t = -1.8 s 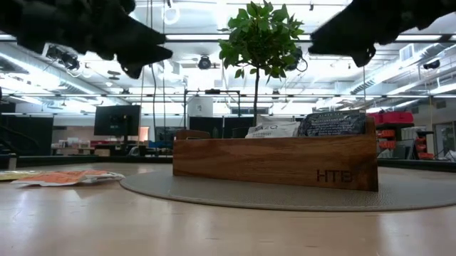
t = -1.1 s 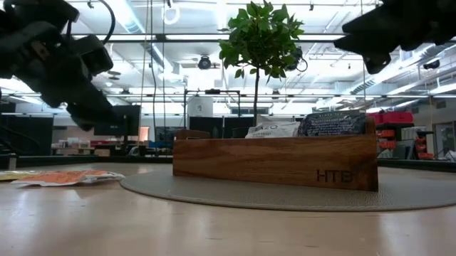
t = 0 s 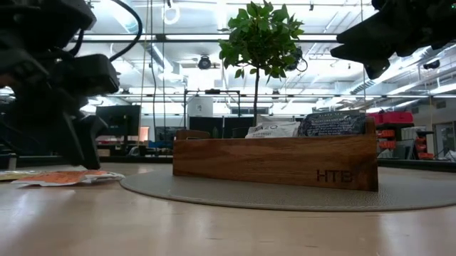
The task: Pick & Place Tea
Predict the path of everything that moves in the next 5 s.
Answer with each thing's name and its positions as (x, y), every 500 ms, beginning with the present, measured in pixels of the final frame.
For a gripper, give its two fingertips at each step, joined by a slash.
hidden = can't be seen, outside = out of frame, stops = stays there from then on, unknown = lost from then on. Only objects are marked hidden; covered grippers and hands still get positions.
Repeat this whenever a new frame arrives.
orange tea packet: (68, 178) (77, 178) (83, 171) (111, 122) (152, 81) (178, 70) (182, 71) stops
robot's left gripper: (97, 169)/(82, 163) (97, 182)/(84, 179) (90, 177)/(90, 177) (116, 132)/(116, 132) (158, 79)/(158, 79) (178, 69)/(178, 69) (179, 74)/(179, 74) (178, 74)/(178, 74) (178, 74)/(178, 74) (180, 69)/(180, 69) (180, 70)/(180, 70)
robot's right gripper: (337, 40)/(331, 53) (336, 43)/(331, 55) (337, 47)/(332, 59) (335, 43)/(330, 56) (329, 28)/(325, 44) (312, 23)/(310, 38) (254, 24)/(260, 38) (208, 33)/(216, 46) (192, 42)/(202, 55) (192, 49)/(201, 62) (193, 55)/(197, 61)

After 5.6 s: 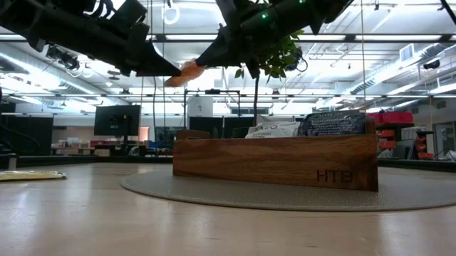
orange tea packet: (185, 73) (206, 71) (231, 64) (252, 65) (266, 74) (271, 103) (269, 129) (266, 138) (269, 143) stops
robot's left gripper: (179, 72)/(179, 72) (175, 79)/(179, 78) (183, 64)/(181, 55) (162, 42)/(157, 30) (130, 38)/(122, 25) (126, 42)/(119, 30) stops
robot's right gripper: (198, 62)/(198, 62) (218, 59)/(218, 59) (241, 44)/(241, 44) (264, 44)/(264, 44) (276, 49)/(276, 49) (282, 80)/(282, 80) (277, 106)/(277, 106) (273, 123)/(274, 123) (276, 100)/(278, 103) (302, 64)/(303, 71) (322, 99)/(327, 109)

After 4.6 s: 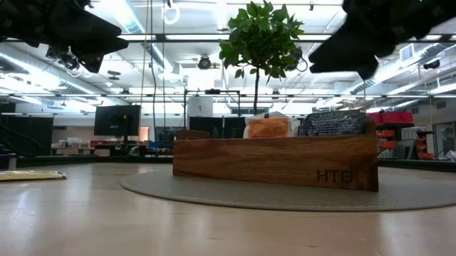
robot's right gripper: (308, 60)/(309, 70) (324, 109)/(330, 119) (325, 132)/(332, 139) (331, 145)/(333, 144) (321, 160)/(320, 153) (317, 164)/(313, 156) (317, 165)/(311, 159) (318, 177)/(313, 173) (316, 175)/(316, 175) (311, 153)/(311, 153) (305, 128)/(305, 128)

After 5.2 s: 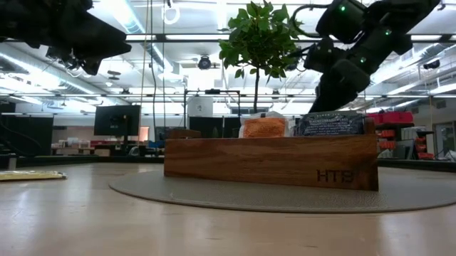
orange tea packet: (264, 144) (264, 144) (264, 144) (262, 144) (259, 144) (261, 144) (260, 144) (253, 144) (250, 144) (255, 144) (255, 144)
wooden tea box: (271, 159) (271, 159) (271, 159) (269, 159) (265, 159) (268, 159) (267, 159) (259, 159) (256, 159) (261, 159) (261, 159)
round grey placemat: (287, 188) (287, 188) (287, 188) (285, 189) (280, 189) (284, 189) (282, 189) (271, 189) (268, 188) (277, 188) (277, 188)
robot's left gripper: (131, 47)/(126, 37) (134, 57)/(130, 47) (135, 62)/(131, 53) (135, 61)/(132, 51) (135, 61)/(132, 51) (135, 61)/(132, 51) (135, 61)/(132, 50) (135, 61)/(132, 50) (135, 61)/(132, 50) (138, 50)/(135, 40) (155, 66)/(153, 60)
robot's right gripper: (305, 123)/(305, 123) (324, 136)/(322, 136) (332, 155)/(328, 153) (329, 176)/(325, 171) (332, 179)/(331, 179) (326, 163)/(324, 163) (329, 168)/(322, 163) (327, 186)/(322, 183) (324, 182)/(324, 182) (323, 151)/(323, 151) (297, 97)/(297, 97)

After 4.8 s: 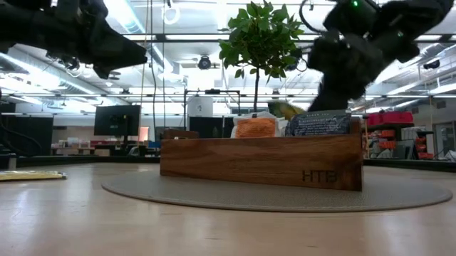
yellow-green tea packet: (289, 118) (275, 74) (270, 58) (270, 55) (267, 56) (256, 70) (240, 83) (229, 78) (225, 75) (223, 25) (219, 19)
robot's left gripper: (147, 58)/(145, 51) (179, 62)/(178, 57) (227, 54)/(227, 50) (250, 48)/(251, 43) (253, 45)/(253, 44) (242, 72)/(242, 71) (225, 71)/(225, 70) (217, 68)/(217, 67) (214, 65)/(214, 65) (207, 23)/(206, 22) (200, 15)/(200, 14)
robot's right gripper: (305, 119)/(305, 119) (290, 72)/(290, 72) (286, 59)/(286, 59) (286, 55)/(286, 55) (284, 53)/(284, 53) (296, 71)/(291, 79) (285, 72)/(281, 81) (253, 46)/(250, 56) (253, 63)/(250, 71) (256, 50)/(252, 60) (246, 22)/(244, 33)

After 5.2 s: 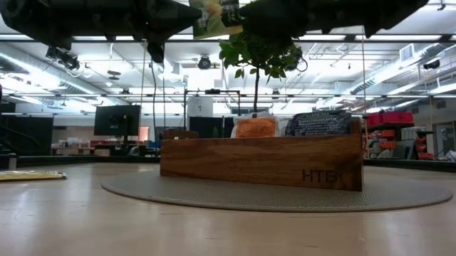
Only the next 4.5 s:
yellow-green tea packet: (217, 16) (217, 16) (223, 38) (231, 54) (237, 64) (226, 80) (217, 103) (215, 121) (215, 130) (212, 133)
robot's left gripper: (200, 16)/(200, 15) (200, 16)/(200, 15) (200, 29)/(199, 22) (176, 46)/(174, 40) (152, 36)/(148, 30) (137, 41)/(131, 34) stops
robot's right gripper: (241, 13)/(239, 25) (233, 16)/(232, 22) (236, 29)/(236, 29) (245, 43)/(245, 43) (253, 53)/(253, 53) (236, 66)/(236, 66) (231, 89)/(231, 89) (229, 98)/(229, 98) (227, 116)/(227, 116) (222, 115)/(222, 116)

